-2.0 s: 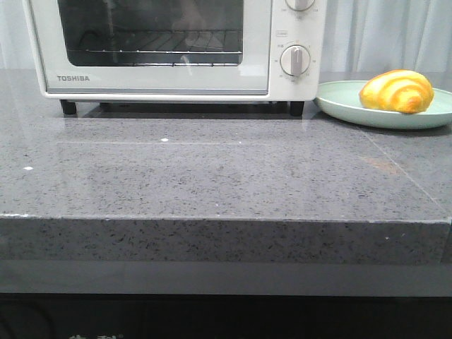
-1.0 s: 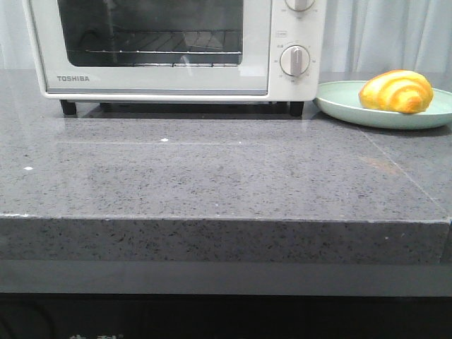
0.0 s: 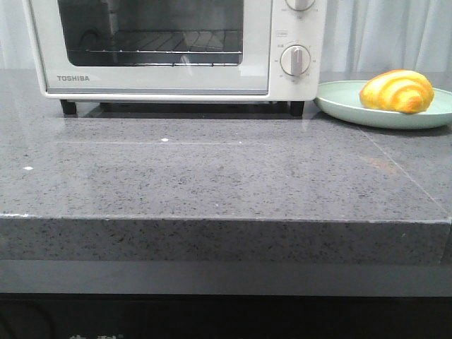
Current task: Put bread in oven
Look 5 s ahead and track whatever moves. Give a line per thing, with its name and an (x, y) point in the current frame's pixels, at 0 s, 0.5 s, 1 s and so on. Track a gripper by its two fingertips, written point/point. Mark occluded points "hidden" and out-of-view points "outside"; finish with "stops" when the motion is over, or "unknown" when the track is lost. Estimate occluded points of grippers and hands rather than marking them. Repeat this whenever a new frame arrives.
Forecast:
white toaster oven door with glass window: (151, 40) (151, 40) (151, 40) (147, 42) (143, 117) stops
golden croissant: (397, 91) (397, 91) (397, 91) (397, 91) (397, 91) (397, 91) (397, 91) (397, 91) (398, 86) (406, 58) (414, 30)
robot's right gripper: outside outside outside outside outside outside outside (399, 41)/(446, 60) (388, 72)/(435, 88) (397, 69)/(429, 79) outside

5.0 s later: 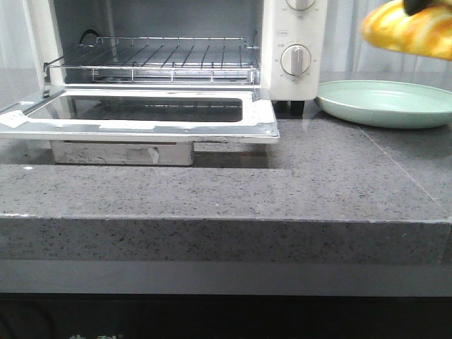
golden croissant: (414, 29) (302, 26) (190, 24) (170, 28) (174, 34) (177, 38) stops
robot's right gripper: outside outside outside/(180, 12) outside/(186, 15) outside/(191, 11) outside/(195, 10) outside outside outside stops

